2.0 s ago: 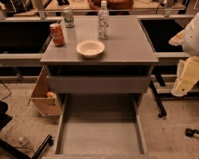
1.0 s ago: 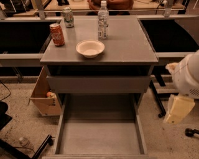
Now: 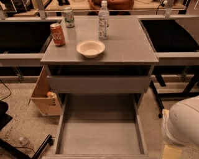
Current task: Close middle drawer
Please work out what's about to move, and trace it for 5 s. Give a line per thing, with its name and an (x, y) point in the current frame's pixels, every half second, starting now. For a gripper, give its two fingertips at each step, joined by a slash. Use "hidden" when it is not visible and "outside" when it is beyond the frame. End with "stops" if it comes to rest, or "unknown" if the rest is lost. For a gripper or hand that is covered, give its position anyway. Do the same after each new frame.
grey drawer: (99, 127) (99, 127) (99, 127) (99, 127) (99, 127) (99, 127) (99, 127) (99, 127) (99, 127) (100, 124) (100, 122)
robot gripper: (164, 111)/(165, 158) (162, 119)/(165, 158) (161, 143)/(165, 158) outside outside outside outside outside outside outside (128, 153)/(127, 156)

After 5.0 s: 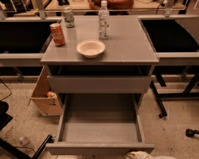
grey drawer: (100, 122) (99, 115) (99, 110) (99, 107) (99, 105) (99, 105) (99, 105) (99, 103) stops
robot gripper: (128, 153)/(127, 156) (123, 139)/(122, 142) (118, 125)/(117, 128) (116, 117)/(115, 120) (115, 111)/(114, 115) (115, 111)/(114, 114) (115, 111)/(114, 114) (116, 106)/(115, 125) (116, 103)/(115, 129) (117, 107)/(116, 124) (120, 116)/(119, 120)

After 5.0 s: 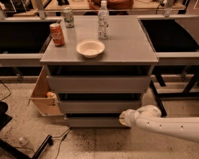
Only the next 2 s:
robot gripper: (120, 116)/(119, 120) (128, 124)/(127, 128) (136, 123)/(136, 127) (137, 121)/(137, 125) (137, 121)/(137, 126)

